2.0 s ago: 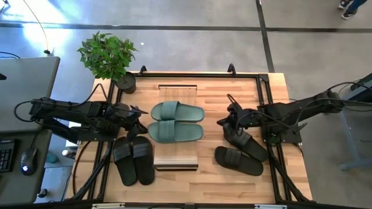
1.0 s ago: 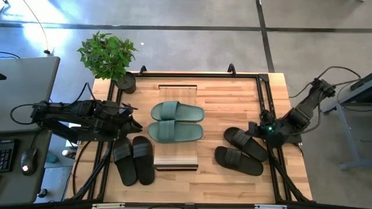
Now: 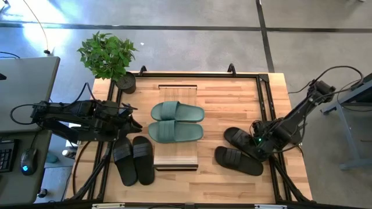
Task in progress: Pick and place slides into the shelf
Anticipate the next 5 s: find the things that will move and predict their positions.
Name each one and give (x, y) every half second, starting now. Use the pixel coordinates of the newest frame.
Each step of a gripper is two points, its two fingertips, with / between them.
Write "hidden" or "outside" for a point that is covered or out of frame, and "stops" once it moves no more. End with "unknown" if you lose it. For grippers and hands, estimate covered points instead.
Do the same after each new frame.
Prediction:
black slide sandal: (246, 144) (245, 141) (243, 137) (245, 128) (244, 123) (235, 120) (228, 114) (221, 111) (215, 110) (208, 109) (205, 108)
robot's left gripper: (142, 128)/(142, 131) (142, 128)/(142, 131) (142, 128)/(142, 131) (143, 127)/(143, 130) (147, 120)/(147, 122) (148, 117)/(148, 119) stops
robot's right gripper: (243, 142)/(248, 142) (236, 141)/(241, 142) (237, 136)/(237, 136) (237, 128)/(237, 128) (237, 125)/(237, 125) (230, 124)/(230, 124) (224, 119)/(224, 119) (213, 116)/(213, 116) (206, 115)/(206, 115) (203, 114)/(203, 114) (200, 113)/(200, 113)

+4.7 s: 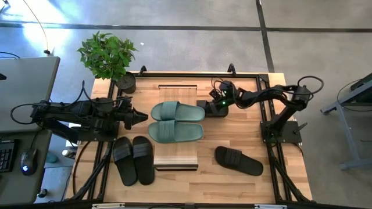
black slide sandal: (206, 109) (204, 108) (203, 108) (202, 108) (202, 108) (202, 108) (202, 108) (202, 108) (199, 109) (196, 109) (194, 110)
robot's right gripper: (201, 112)/(201, 112) (199, 113)/(199, 113) (198, 111)/(199, 111) (199, 112)/(200, 112) (207, 110)/(209, 109) (224, 108)/(226, 106) (230, 109)/(230, 109) (224, 109)/(224, 109) (219, 108)/(219, 108) (219, 108)/(219, 108) (214, 107)/(214, 107)

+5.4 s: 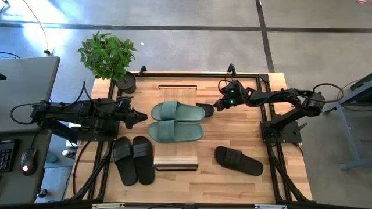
black slide sandal: (238, 161) (238, 161) (238, 161) (238, 161) (238, 161) (238, 161) (237, 159) (236, 158) (241, 143) (252, 123) (236, 124)
robot's left gripper: (147, 116)/(148, 118) (147, 119)/(148, 121) (144, 130)/(144, 133) (141, 133)/(141, 136) (141, 133)/(141, 136) (141, 133)/(141, 136) stops
robot's right gripper: (213, 106)/(213, 106) (220, 108)/(220, 108) (241, 113)/(241, 113) (245, 133)/(245, 133) (246, 153)/(247, 153) (240, 156)/(246, 155) (234, 159)/(240, 159) (227, 158)/(229, 158) (228, 143)/(228, 143) (243, 118)/(243, 118) (228, 125)/(228, 125)

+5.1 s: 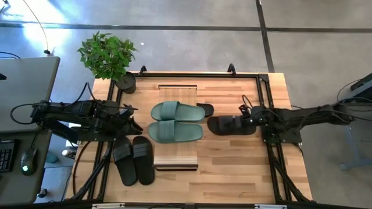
black slide sandal: (231, 125) (222, 126) (212, 128) (206, 127) stops
robot's right gripper: (225, 125)/(225, 125) (219, 129)/(219, 129) (206, 128)/(206, 128) (198, 127)/(198, 127) (196, 128)/(197, 128) (195, 127)/(198, 127) (197, 128)/(200, 128) (206, 125)/(209, 125) (227, 123)/(230, 122) (231, 127)/(231, 127) (229, 128)/(229, 128)

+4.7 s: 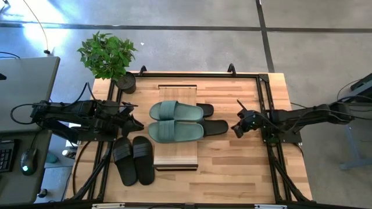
black slide sandal: (205, 128) (202, 128) (196, 128) (191, 127) stops
robot's left gripper: (144, 127)/(144, 129) (144, 126)/(145, 128) (144, 126)/(145, 128) (144, 126)/(145, 128) (144, 125)/(144, 127) (142, 128)/(143, 130) (128, 135)/(129, 137) (118, 133)/(120, 137) (111, 143)/(114, 148) (115, 161)/(118, 166) (118, 162)/(120, 167)
robot's right gripper: (231, 128)/(231, 128) (226, 129)/(226, 129) (220, 130)/(220, 130) (213, 127)/(213, 127) (213, 130)/(213, 130) stops

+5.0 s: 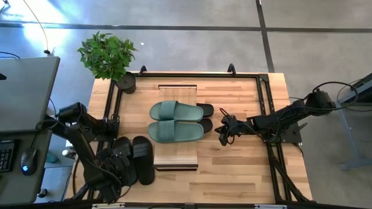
black slide sandal: (125, 161) (124, 160) (123, 160) (122, 163) (122, 168) (123, 174) (125, 171) (134, 157) (152, 130) (161, 127) (168, 124)
robot's left gripper: (118, 162)/(120, 167) (115, 156)/(118, 160) (113, 153)/(116, 155) (112, 156)/(112, 156) (114, 161)/(114, 161) (116, 165)/(116, 165) (120, 161)/(120, 161) (132, 148)/(132, 148) (147, 121)/(147, 121) (159, 116)/(159, 116) (162, 114)/(162, 114)
robot's right gripper: (214, 130)/(214, 130) (214, 130)/(214, 130) (214, 130)/(214, 130) (214, 130)/(214, 130) (214, 133)/(214, 133) (214, 137)/(214, 137) (214, 137)/(214, 137) (218, 131)/(218, 131) (222, 117)/(221, 113) (197, 120)/(196, 113) (186, 130)/(184, 124)

